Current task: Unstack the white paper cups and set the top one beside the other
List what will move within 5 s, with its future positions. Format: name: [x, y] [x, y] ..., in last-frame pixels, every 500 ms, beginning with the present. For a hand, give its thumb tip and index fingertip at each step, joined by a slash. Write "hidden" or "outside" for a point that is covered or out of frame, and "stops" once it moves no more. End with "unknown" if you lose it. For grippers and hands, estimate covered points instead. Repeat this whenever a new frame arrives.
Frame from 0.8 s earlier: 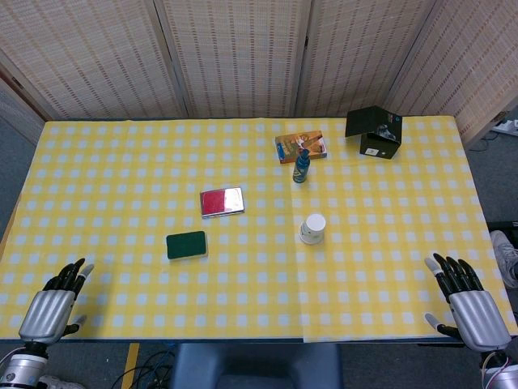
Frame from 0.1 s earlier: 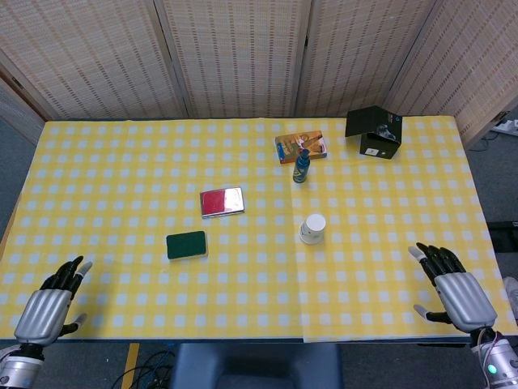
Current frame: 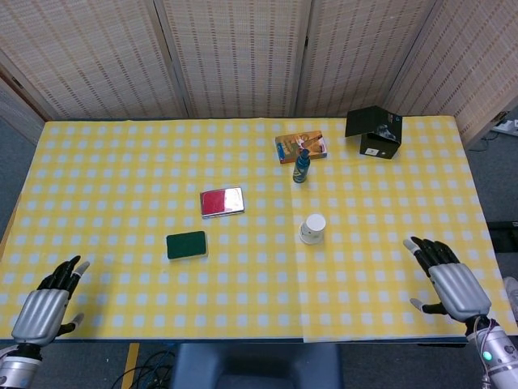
white paper cup: [312, 229] [312, 229] [312, 229] [312, 229] [312, 229] [312, 228] [309, 227] [304, 222] [289, 219] [275, 226] [267, 232]
left robot hand: [83, 314]/[88, 263] [74, 313]/[76, 260] [68, 311]/[70, 258] [66, 311]/[66, 257] [66, 310]/[66, 257] [65, 310]/[66, 257] [65, 310]/[66, 257] [69, 312]/[71, 258] [68, 312]/[69, 259] [63, 312]/[62, 259] [59, 313]/[56, 259]
right robot hand: [411, 300]/[405, 241] [375, 255]/[364, 209] [334, 238]/[324, 198] [327, 238]/[314, 200] [323, 237]/[310, 205] [320, 236]/[308, 209] [318, 235]/[306, 210] [315, 233]/[302, 205] [300, 232]/[286, 202] [285, 236]/[271, 210] [274, 240]/[261, 212]

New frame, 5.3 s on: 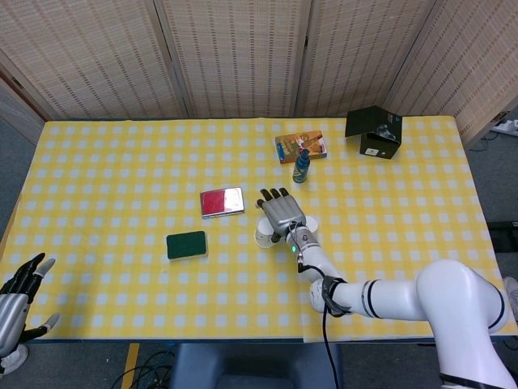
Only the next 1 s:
left robot hand: [58, 314]/[54, 259] [61, 312]/[59, 259] [65, 310]/[66, 257]
right robot hand: [272, 241]/[257, 207] [293, 244]/[273, 195] [367, 277]/[355, 223]

